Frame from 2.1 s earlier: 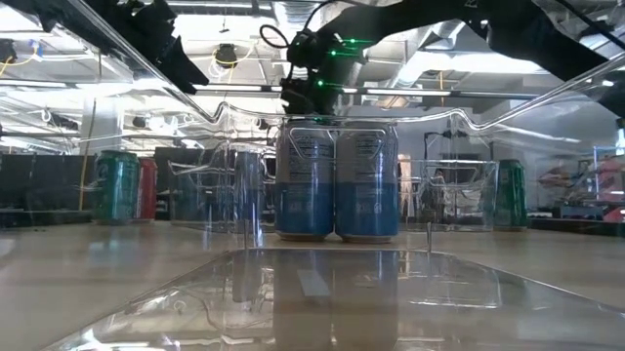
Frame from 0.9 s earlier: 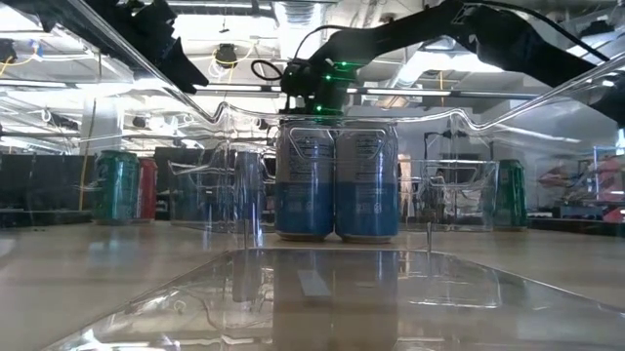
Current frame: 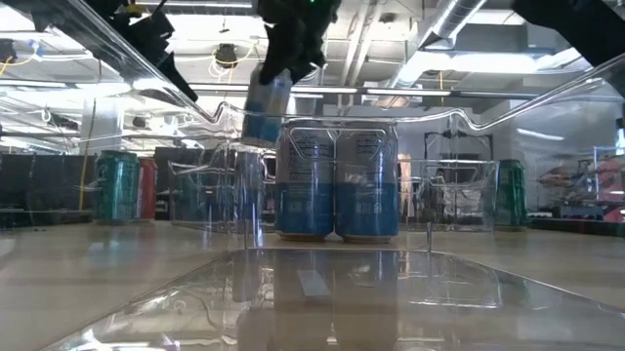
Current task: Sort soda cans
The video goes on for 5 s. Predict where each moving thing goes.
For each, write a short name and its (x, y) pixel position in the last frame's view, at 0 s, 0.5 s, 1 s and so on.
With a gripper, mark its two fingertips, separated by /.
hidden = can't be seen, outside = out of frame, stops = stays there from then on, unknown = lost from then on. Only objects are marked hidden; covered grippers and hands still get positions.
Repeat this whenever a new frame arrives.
blue and silver can: (266, 105) (227, 132) (227, 154) (227, 175) (227, 186) (227, 186) (227, 186) (227, 186) (226, 186) (225, 186) (215, 186)
robot's left gripper: (185, 103)/(195, 99) (179, 93)/(189, 87) (174, 97)/(183, 91) (173, 97)/(182, 92) (170, 102)/(179, 96) (166, 107)/(175, 101) stops
robot's right gripper: (264, 81)/(277, 89) (226, 101)/(240, 108) (213, 144)/(228, 146) (211, 153)/(228, 154) (207, 149)/(226, 151) (215, 118)/(234, 125) (211, 117)/(228, 124) (229, 129)/(244, 134) (238, 168)/(252, 169) (228, 192)/(236, 193) (221, 192)/(228, 193)

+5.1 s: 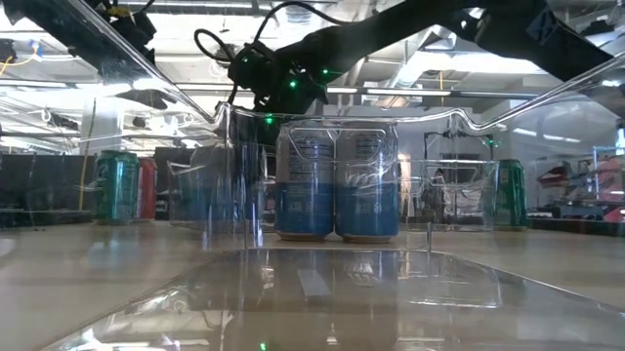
robot's right gripper: (220, 192)/(227, 193) (215, 185)/(222, 187) (241, 200)/(248, 199) (246, 200)/(253, 199) (224, 193)/(231, 192) (215, 181)/(223, 181) (227, 193)/(234, 192) (258, 156)/(263, 156) (316, 60)/(320, 65) (349, 54)/(356, 67) (370, 102)/(377, 109)

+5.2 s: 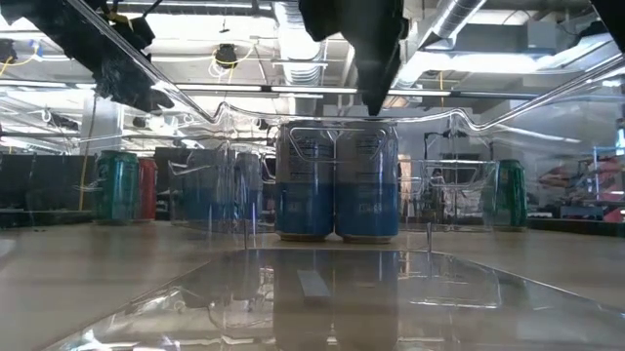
blue and silver can: (366, 181) (368, 181) (363, 163) (348, 118) (333, 72) (292, 86) (279, 146) (270, 174) (262, 187) stops
robot's right gripper: (372, 107)/(377, 116) (357, 141)/(361, 147) (379, 164)/(379, 165) (373, 96)/(374, 107) (337, 58)/(346, 72) (289, 64)/(301, 77) (276, 139)/(288, 144) (270, 165)/(283, 167) (268, 174)/(283, 174) (276, 167)/(290, 166) (286, 74)/(304, 85)

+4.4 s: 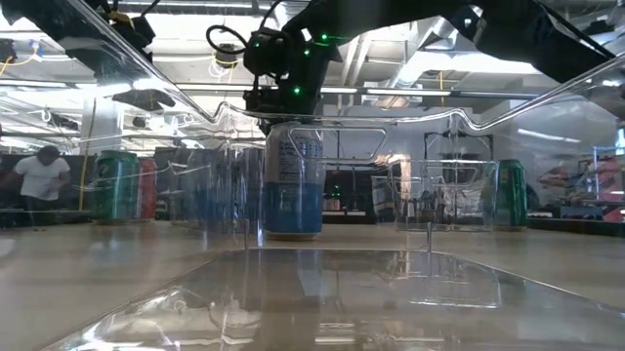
blue and silver can: (294, 181) (294, 181) (294, 181) (294, 181) (294, 181) (290, 180) (292, 181) (293, 184) (277, 202) (272, 208) (272, 208)
robot's left gripper: (162, 110)/(172, 103) (162, 110)/(172, 104) (159, 113)/(169, 107) (160, 113)/(169, 106) (160, 114)/(169, 106) (159, 114)/(169, 106) (159, 114)/(169, 106) (160, 114)/(169, 106) (160, 114)/(169, 106) (168, 105)/(169, 91) (179, 83)/(170, 60)
robot's right gripper: (270, 172)/(284, 171) (285, 94)/(302, 101) (296, 29)/(312, 51) (317, 17)/(333, 37) (289, 67)/(317, 83) (282, 130)/(316, 136) (270, 131)/(303, 143) (279, 115)/(310, 125) (295, 67)/(316, 84) (310, 149)/(292, 143) (294, 162)/(268, 156)

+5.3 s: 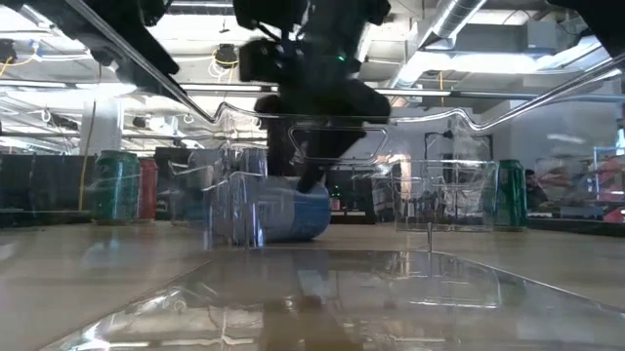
blue and silver can: (273, 209) (280, 209) (259, 210) (254, 210) (255, 210) (252, 209) (250, 198) (268, 155) (367, 209) (423, 210) (444, 211)
robot's left gripper: (185, 94)/(178, 71) (199, 90)/(194, 59) (190, 87)/(185, 53) (187, 89)/(184, 55) (187, 89)/(183, 55) (187, 89)/(184, 55) (187, 89)/(183, 55) (190, 86)/(186, 58) (186, 81)/(177, 57) (174, 91)/(165, 68) (178, 92)/(171, 73)
robot's right gripper: (305, 198)/(274, 187) (325, 216)/(285, 210) (310, 223)/(276, 218) (311, 236)/(278, 230) (321, 233)/(284, 229) (302, 234)/(276, 229) (297, 196)/(276, 197) (287, 104)/(270, 113) (283, 74)/(276, 84) (409, 142)/(393, 150) (478, 185)/(443, 188)

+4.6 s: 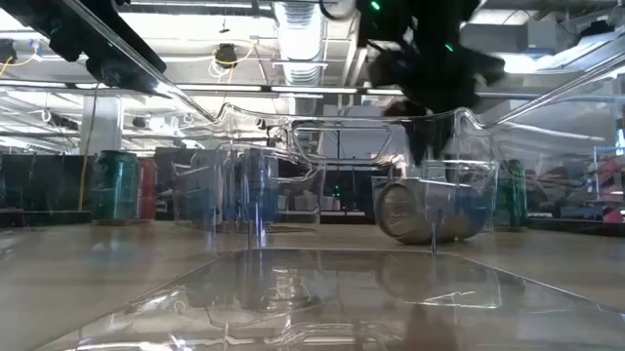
blue and silver can: (433, 210) (447, 211) (443, 212) (435, 209) (399, 140) (323, 37) (298, 33) (288, 36) (260, 39) (219, 119) (217, 141)
robot's left gripper: (174, 91)/(165, 68) (180, 92)/(174, 76) (183, 92)/(175, 81) (184, 92)/(175, 81) (189, 93)/(186, 85) (250, 15)/outside (277, 15)/outside (280, 15)/outside (255, 21)/outside (219, 88)/(234, 81) (206, 122)/(225, 118)
robot's right gripper: (438, 162)/(417, 168) (477, 181)/(441, 183) (504, 207)/(445, 202) (496, 265)/(433, 252) (428, 170)/(402, 174) (305, 34)/(304, 58) (269, 50)/(272, 71) (264, 41)/(266, 66) (272, 50)/(276, 78) (281, 59)/(284, 86) (280, 60)/(284, 86)

